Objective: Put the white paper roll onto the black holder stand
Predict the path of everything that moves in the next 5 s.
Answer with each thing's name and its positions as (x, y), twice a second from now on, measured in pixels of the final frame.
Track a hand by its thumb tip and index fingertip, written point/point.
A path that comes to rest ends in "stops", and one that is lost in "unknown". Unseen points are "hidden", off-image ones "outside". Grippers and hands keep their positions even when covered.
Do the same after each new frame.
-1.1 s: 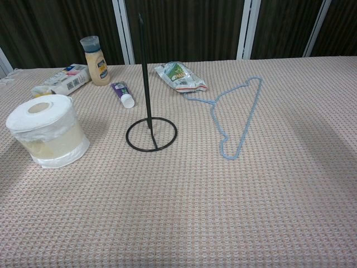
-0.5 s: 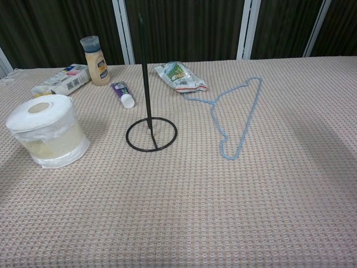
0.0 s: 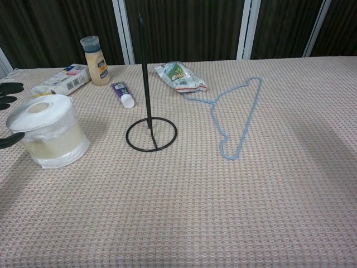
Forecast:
white paper roll: (49, 131) (51, 130) (52, 116) (44, 49) (86, 2) (140, 4) (145, 11) (148, 45) (150, 108) (153, 113) (153, 113)
black five-fingered robot hand: (24, 135)/(23, 85) (39, 133)/(38, 93) (36, 111)/(42, 82) (6, 58)/(14, 23) outside outside outside outside (125, 1)/(120, 0) (91, 23)/(75, 0) outside

